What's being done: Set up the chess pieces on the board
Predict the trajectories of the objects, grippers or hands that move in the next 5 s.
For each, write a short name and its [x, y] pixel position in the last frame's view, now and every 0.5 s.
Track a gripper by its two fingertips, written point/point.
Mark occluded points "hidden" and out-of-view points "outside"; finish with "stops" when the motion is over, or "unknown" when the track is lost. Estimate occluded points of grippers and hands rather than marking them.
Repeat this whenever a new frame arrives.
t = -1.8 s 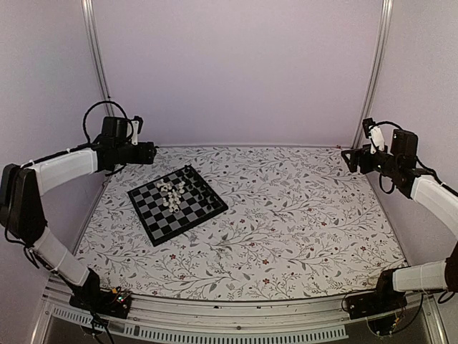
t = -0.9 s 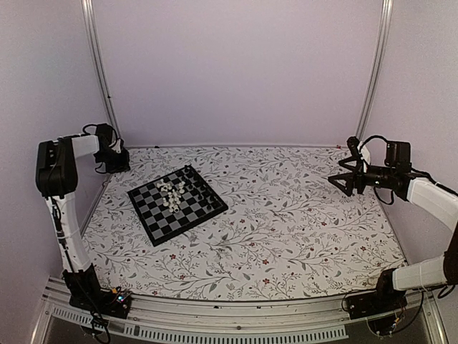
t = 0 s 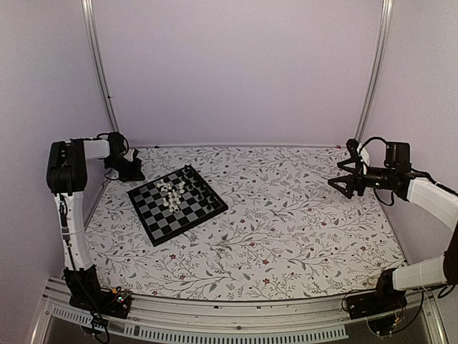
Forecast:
chessboard: [176, 204] [178, 205] [192, 220] [206, 228] [220, 235] [232, 239] [244, 242] [252, 243] stops
white pawn: [165, 203] [167, 204] [184, 221] [202, 230] [219, 238] [234, 243] [248, 246] [256, 247] stops
white pawn: [172, 209] [174, 211] [194, 226] [212, 234] [230, 241] [246, 244] [260, 245] [268, 245] stops
white pawn: [172, 204] [174, 206] [192, 221] [209, 229] [226, 236] [240, 240] [253, 242] [261, 242] stops
white pawn: [178, 201] [180, 202] [197, 216] [214, 224] [230, 230] [243, 233] [255, 235] [261, 235] stops
white king: [171, 197] [173, 199] [189, 213] [204, 222] [220, 230] [234, 235] [247, 237] [254, 238] stops
white queen: [181, 188] [182, 189] [195, 202] [209, 210] [222, 216] [233, 220] [243, 223] [248, 225] stops
robot's left gripper: [144, 178]/[144, 178] [151, 183]/[151, 183] [157, 202]/[157, 202] [167, 215]/[167, 215] [176, 228]/[176, 228] [182, 244]/[183, 244] [190, 263]/[191, 263] [199, 271]/[201, 272] [233, 176]/[240, 180] [202, 167]/[213, 167] [196, 134]/[207, 134]
robot's right gripper: [329, 182]/[339, 165] [330, 184]/[338, 168] [329, 187]/[337, 170] [330, 186]/[336, 170] [329, 187]/[335, 171] [329, 187]/[335, 171] [329, 187]/[335, 171] [325, 186]/[330, 170] [295, 200]/[297, 182] [261, 210]/[261, 200] [252, 223]/[252, 216]

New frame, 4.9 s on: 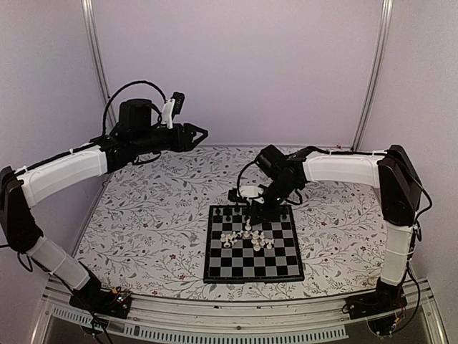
white pawn: [257, 247] [257, 247] [257, 247] [256, 247] [260, 247] [267, 247] [290, 261] stops
robot's left gripper: [196, 133]/[207, 134] [195, 133]/[206, 133] [194, 133]/[206, 133] [195, 135]/[207, 136] [196, 137]/[207, 138] [198, 139]/[209, 140] [198, 144]/[210, 145] stops
robot's right gripper: [252, 223]/[252, 216] [261, 228]/[261, 221] [260, 245]/[259, 238] [259, 248]/[257, 243] [256, 247]/[256, 246] [269, 246]/[269, 244] [292, 259]/[292, 257] [292, 254]/[292, 253] [293, 254]/[293, 252] [293, 257]/[292, 251] [280, 240]/[279, 233]

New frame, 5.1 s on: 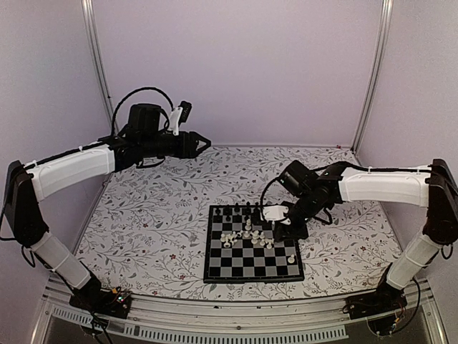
white pawn: [269, 245] [269, 245] [269, 245] [271, 246] [280, 254] [281, 258] stops
robot's right gripper: [277, 240]/[276, 233] [270, 244]/[269, 235] [269, 246]/[268, 241] [269, 247]/[269, 245] [281, 255]/[281, 253] [280, 257]/[279, 256] [279, 259]/[279, 256] [275, 250]/[274, 246] [265, 242]/[265, 235] [263, 244]/[263, 239] [264, 242]/[264, 241]

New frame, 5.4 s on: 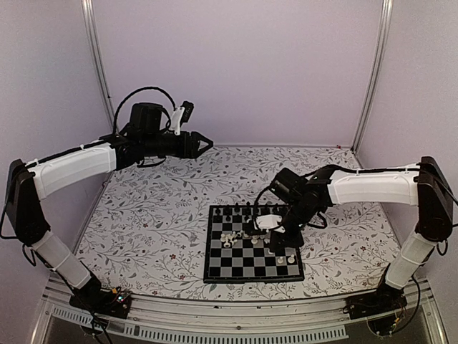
white pawn: [271, 250] [272, 257] stops
white pawn: [262, 235] hidden hidden hidden [262, 235] [262, 235] [263, 234] [266, 229] [265, 249] [263, 254] [261, 258]
robot's right gripper: [272, 250]/[271, 249] [272, 258]/[272, 256] [271, 259]/[270, 257] [271, 263]/[270, 257] [262, 232]/[262, 225] [262, 235]/[262, 228] [262, 235]/[262, 233] [267, 228]/[267, 227] [267, 249]/[266, 247] [262, 260]/[262, 259] [260, 262]/[259, 259]

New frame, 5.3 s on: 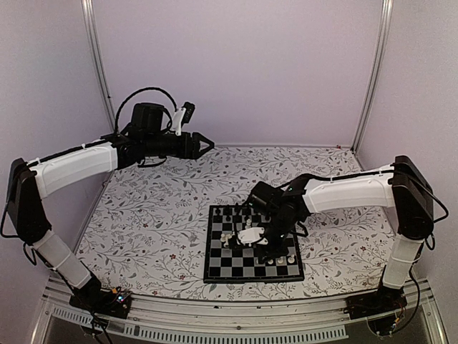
white king: hidden [255, 239] [255, 239] [255, 238] [255, 237] [256, 238] [258, 247] [260, 264] [260, 269] stops
robot's right gripper: [260, 263]/[259, 256] [258, 235]/[258, 223] [255, 238]/[255, 228] [253, 237]/[253, 233] [254, 238]/[254, 235] [256, 232]/[256, 230] [262, 257]/[261, 255] [262, 268]/[261, 265] [260, 270]/[258, 267] [260, 270]/[258, 266] [262, 268]/[258, 258]

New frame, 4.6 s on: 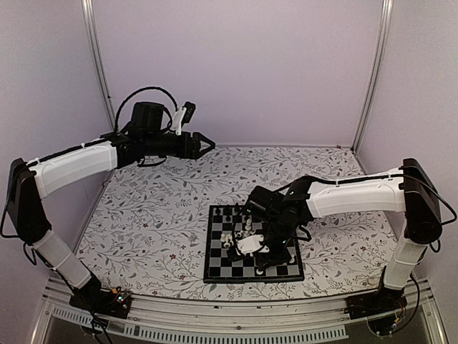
white queen: [248, 225] hidden [248, 225] [248, 225] [248, 222] [249, 233] [250, 260] [249, 267] stops
robot's right gripper: [260, 270]/[258, 265] [258, 255]/[255, 245] [254, 224]/[255, 214] [249, 225]/[250, 217] [247, 222]/[248, 220] [250, 219]/[250, 217] [251, 260]/[250, 257] [249, 267]/[248, 264] [249, 269]/[247, 263] [248, 255]/[246, 247] [256, 226]/[257, 218]

